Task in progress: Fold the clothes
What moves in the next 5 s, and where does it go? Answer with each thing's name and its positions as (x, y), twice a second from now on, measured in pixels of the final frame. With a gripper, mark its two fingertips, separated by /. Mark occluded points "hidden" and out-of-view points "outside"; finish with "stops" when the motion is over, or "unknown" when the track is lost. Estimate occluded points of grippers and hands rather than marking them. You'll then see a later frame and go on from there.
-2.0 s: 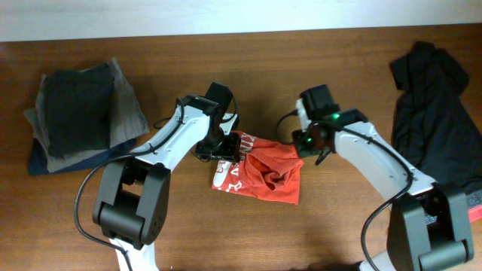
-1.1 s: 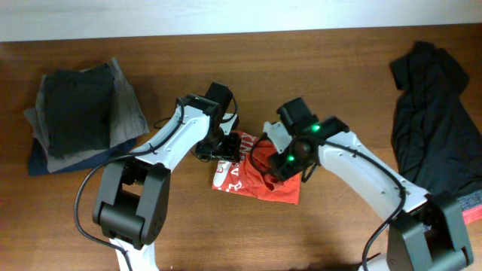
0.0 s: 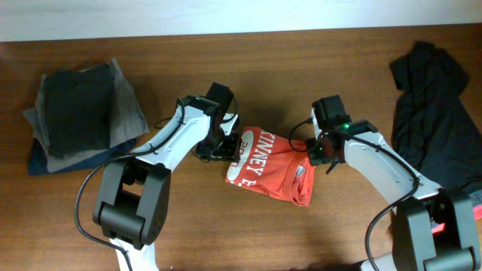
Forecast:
red T-shirt with white lettering: (271, 166) (271, 166) (271, 166) (271, 166) (271, 166) (274, 166) (266, 164) (259, 161) (257, 159) (256, 157) (248, 152)
robot's left gripper: (221, 159)/(239, 160) (222, 157)/(240, 158) (222, 156)/(240, 158) (222, 156)/(240, 158) (227, 132)/(245, 136) (231, 151)/(249, 154) (244, 169)/(261, 173) (216, 136)/(233, 137) (191, 147)/(216, 144) (217, 173)/(240, 171) (238, 180)/(243, 180)
robot's right gripper: (312, 155)/(330, 151) (305, 164)/(325, 160) (283, 191)/(299, 186) (312, 201)/(317, 201) (314, 189)/(320, 189) (322, 131)/(333, 131) (309, 158)/(316, 157) (298, 179)/(304, 179) (293, 181)/(301, 180) stops

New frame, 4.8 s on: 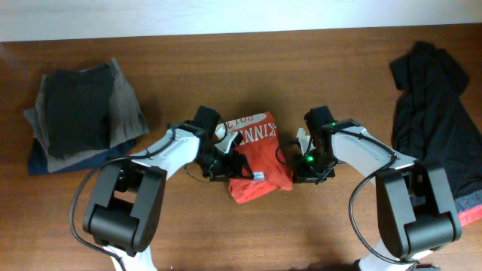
red T-shirt with white lettering: (255, 156) (238, 147) (220, 137) (218, 136) (220, 137) (222, 139) (192, 142) (143, 80) (109, 73) (87, 86) (84, 88)
robot's left gripper: (236, 179)/(253, 177) (220, 167)/(220, 167) (193, 167)/(212, 159) (198, 162)/(216, 154) (202, 166)/(223, 158) (214, 163)/(219, 162) (169, 154)/(171, 154) (123, 70)/(125, 70) (83, 59)/(86, 59) (62, 95)/(64, 95) (38, 127)/(73, 111)
robot's right gripper: (295, 181)/(302, 181) (296, 183)/(303, 183) (282, 130)/(284, 130) (235, 133)/(235, 133) (242, 151)/(242, 151) (246, 152)/(246, 152) (283, 132)/(284, 132) (312, 122)/(313, 122) stops

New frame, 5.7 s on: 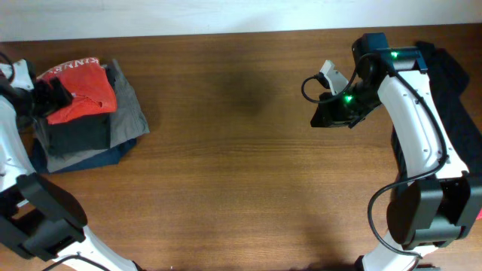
red T-shirt with white lettering: (79, 90) (82, 90) (85, 89) (85, 89) (85, 90) (82, 94) (79, 99) (79, 102) (81, 103) (83, 105) (85, 109)
robot's left gripper: (42, 115)/(74, 98) (75, 121)/(92, 110) (64, 116)/(83, 103) (63, 116)/(83, 103) (62, 114)/(82, 101) (73, 116)/(80, 111) (79, 140)/(80, 139) (66, 150)/(69, 147) (41, 106)/(63, 87) (82, 102)/(96, 86) (88, 115)/(94, 101)

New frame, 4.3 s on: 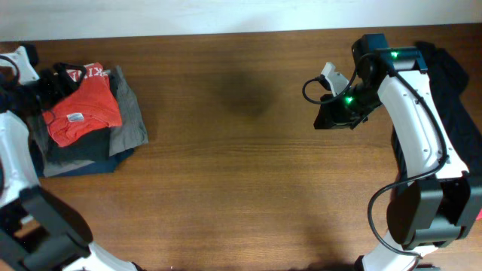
robot's left gripper: (68, 85)/(87, 71) (90, 117)/(98, 99) (78, 104)/(90, 90) (129, 86)/(165, 87) (125, 145)/(162, 140) (108, 154)/(154, 158) (119, 203)/(163, 206) stops
robot's right gripper: (316, 126)/(317, 126) (316, 126)/(317, 126) (312, 126)/(323, 125) (307, 112)/(339, 107) (317, 131)/(352, 131) (338, 164)/(380, 157) (338, 184)/(379, 178) (341, 194)/(383, 187) (336, 171)/(378, 162) (328, 168)/(367, 159) (328, 168)/(367, 159)

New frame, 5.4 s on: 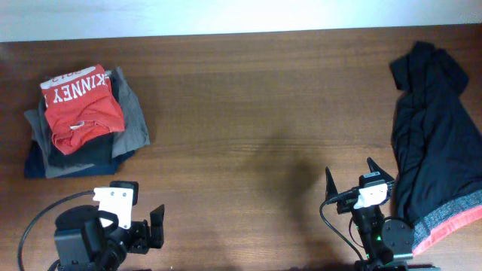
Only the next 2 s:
robot's left gripper: (119, 205)/(163, 208) (133, 179)/(173, 185) (125, 171)/(167, 174) stops

